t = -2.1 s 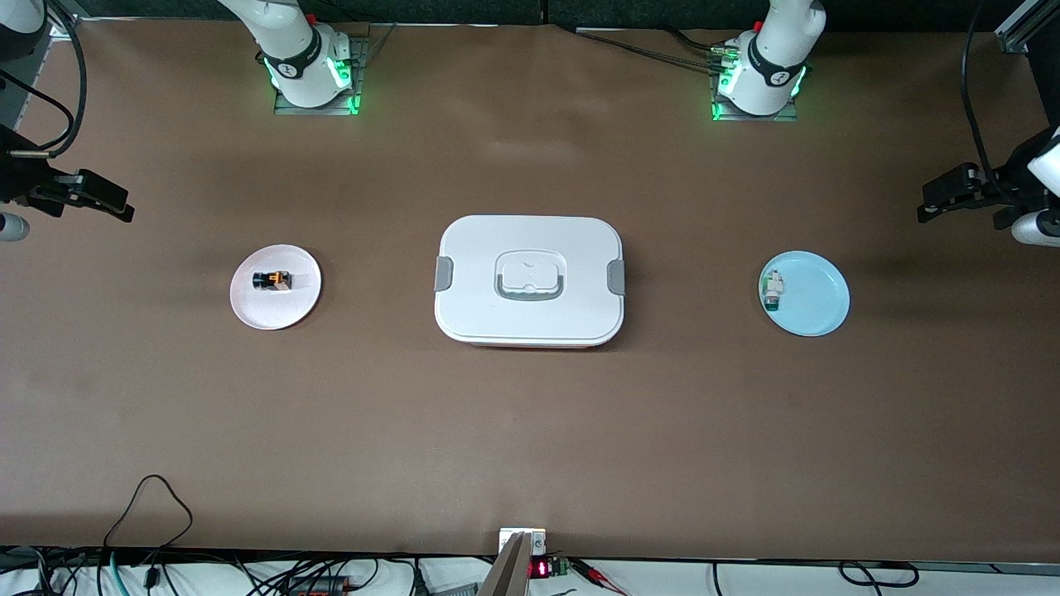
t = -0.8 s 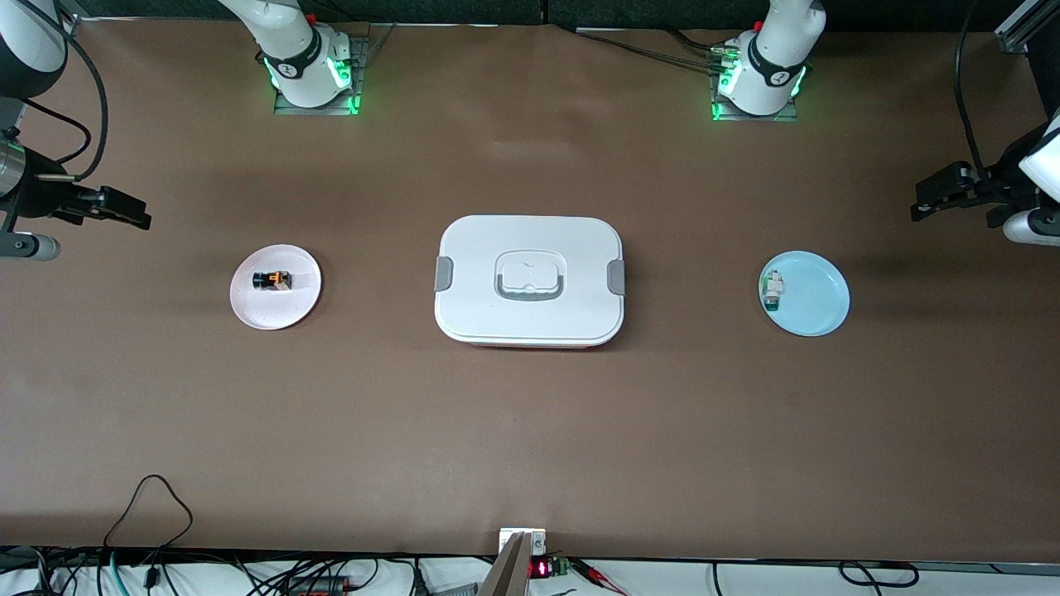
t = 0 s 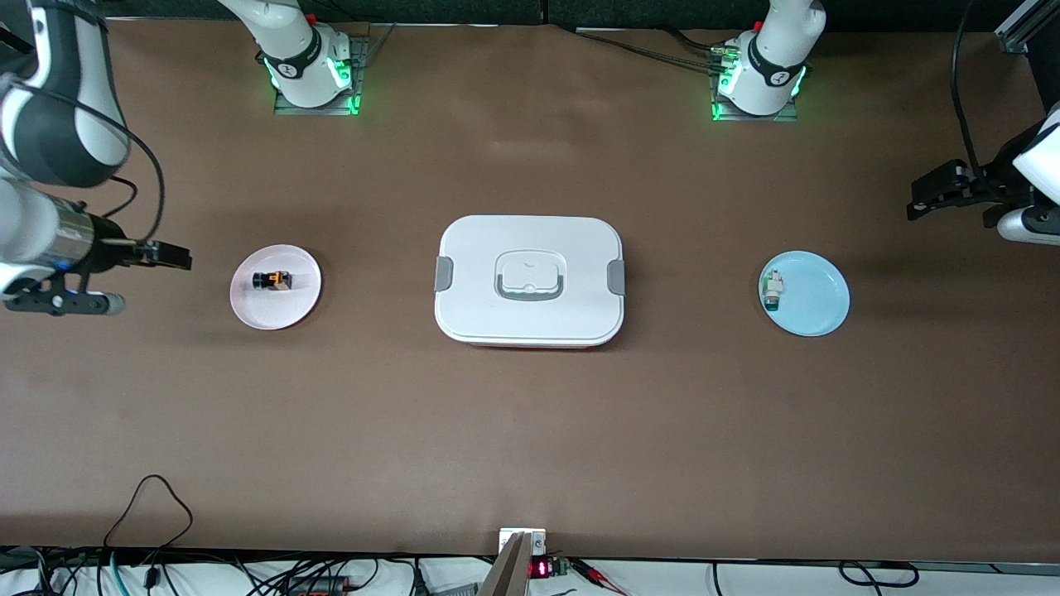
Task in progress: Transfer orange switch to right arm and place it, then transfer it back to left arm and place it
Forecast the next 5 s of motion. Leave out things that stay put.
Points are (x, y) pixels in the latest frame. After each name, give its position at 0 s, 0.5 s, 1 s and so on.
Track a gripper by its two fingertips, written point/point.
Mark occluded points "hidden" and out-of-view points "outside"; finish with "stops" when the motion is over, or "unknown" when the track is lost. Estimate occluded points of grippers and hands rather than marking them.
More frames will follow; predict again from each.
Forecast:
robot's right gripper: (131, 259)/(186, 263) (174, 278)/(227, 278) (209, 291)/(258, 292) (234, 287)/(279, 287) (243, 285)/(288, 281) (246, 285)/(290, 280) (249, 282)/(292, 278) (250, 280)/(293, 276) (258, 281)/(290, 277) (256, 288)/(290, 281) (233, 277)/(273, 269)

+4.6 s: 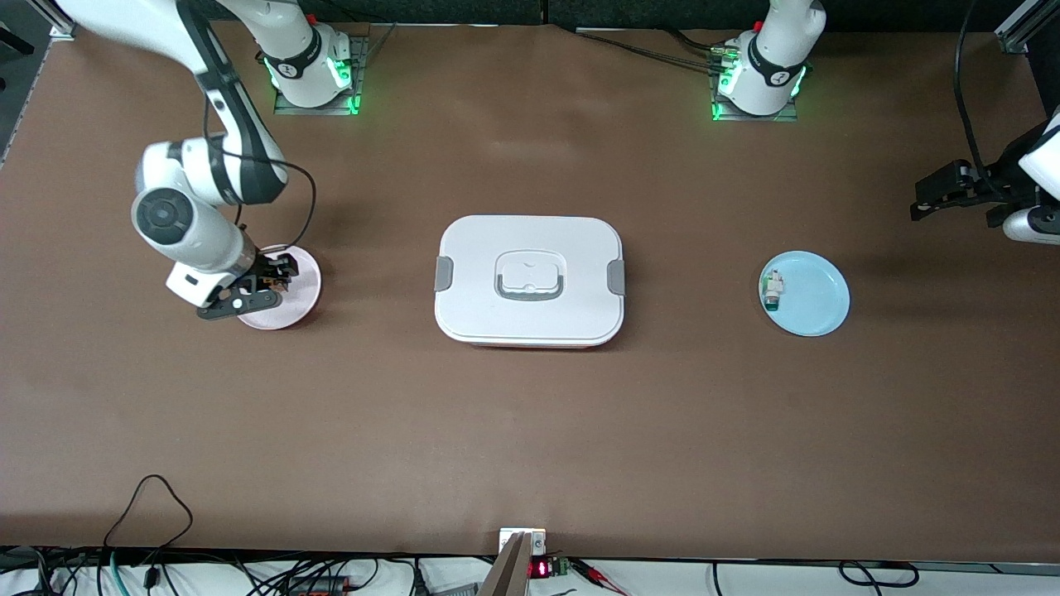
orange and black switch: (280, 270) (289, 267) (297, 265) (342, 261) (399, 261) (457, 259) (522, 238) (574, 238) (591, 247) stops
robot's left gripper: (914, 214)/(984, 221) (913, 214)/(984, 221) (912, 212)/(982, 219) (911, 211)/(981, 218) (887, 194)/(952, 203) (781, 171)/(816, 192) (733, 203)/(747, 213) (692, 261)/(695, 250) (627, 258)/(635, 243) (598, 259)/(608, 245) (576, 243)/(591, 234)
robot's right gripper: (249, 286)/(285, 279) (222, 276)/(264, 265) (257, 274)/(295, 248) (345, 288)/(368, 246) (410, 284)/(419, 235) (469, 284)/(474, 234) (541, 263)/(546, 211) (581, 268)/(589, 215) (599, 274)/(608, 222) stops

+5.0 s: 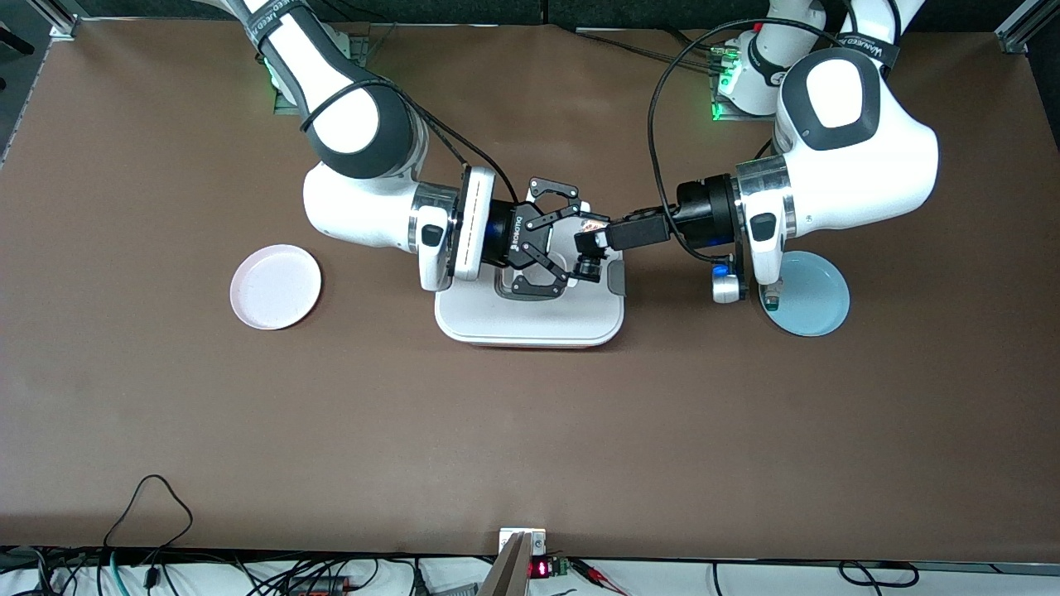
orange and black switch: (590, 248) (590, 248) (590, 248) (590, 248) (600, 247) (689, 214) (743, 206) (793, 233) (807, 271) (816, 285) (823, 290)
robot's left gripper: (576, 243)/(591, 234) (574, 242)/(583, 239) (576, 242)/(584, 240) (576, 241)/(584, 239) (584, 236)/(593, 235) (681, 197)/(689, 207) (744, 188)/(749, 207) (807, 216)/(805, 237) (809, 269)/(806, 288) (815, 289)/(812, 305) (830, 286)/(828, 303)
robot's right gripper: (600, 275)/(609, 223) (598, 278)/(608, 225) (599, 277)/(609, 225) (593, 283)/(606, 215) (590, 285)/(604, 217) (516, 310)/(536, 245) (419, 345)/(443, 287) (364, 358)/(393, 309) (327, 322)/(363, 302) (265, 251)/(315, 246) (154, 219)/(220, 223)

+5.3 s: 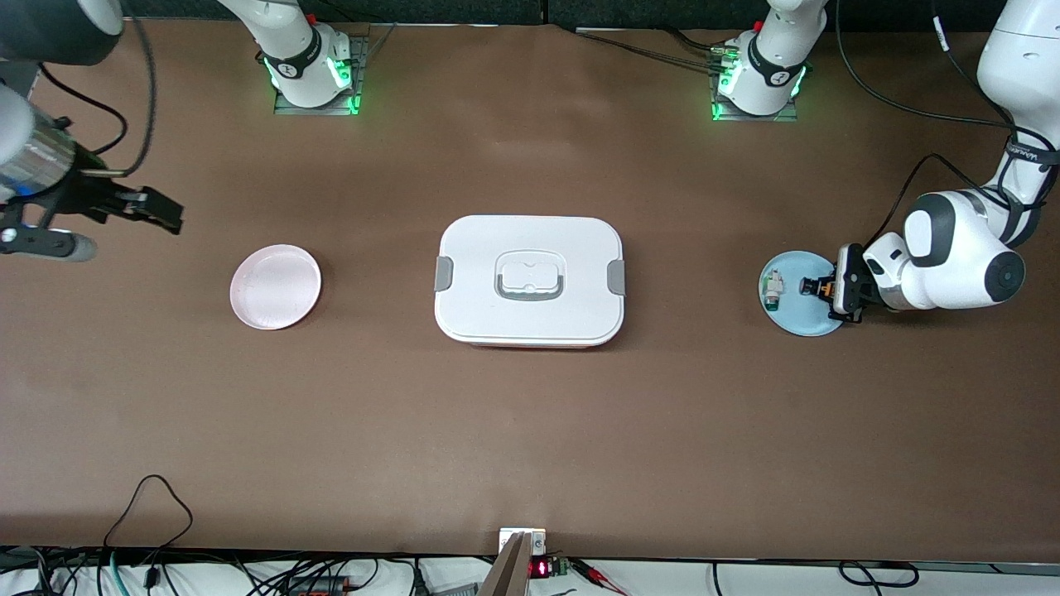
robot's left gripper: (822, 282)/(821, 299) (818, 279)/(816, 296) (822, 267)/(819, 307) (846, 264)/(849, 308) (862, 254)/(890, 297) (878, 241)/(930, 269) (896, 223)/(958, 238) (858, 192)/(923, 193) (857, 189)/(924, 195) (866, 201)/(934, 209) (861, 219)/(929, 228)
robot's right gripper: (110, 217)/(177, 227) (58, 221)/(120, 233) (71, 219)/(130, 229) (63, 198)/(125, 206) (61, 198)/(124, 204) (52, 198)/(117, 204) (47, 194)/(112, 200) stops

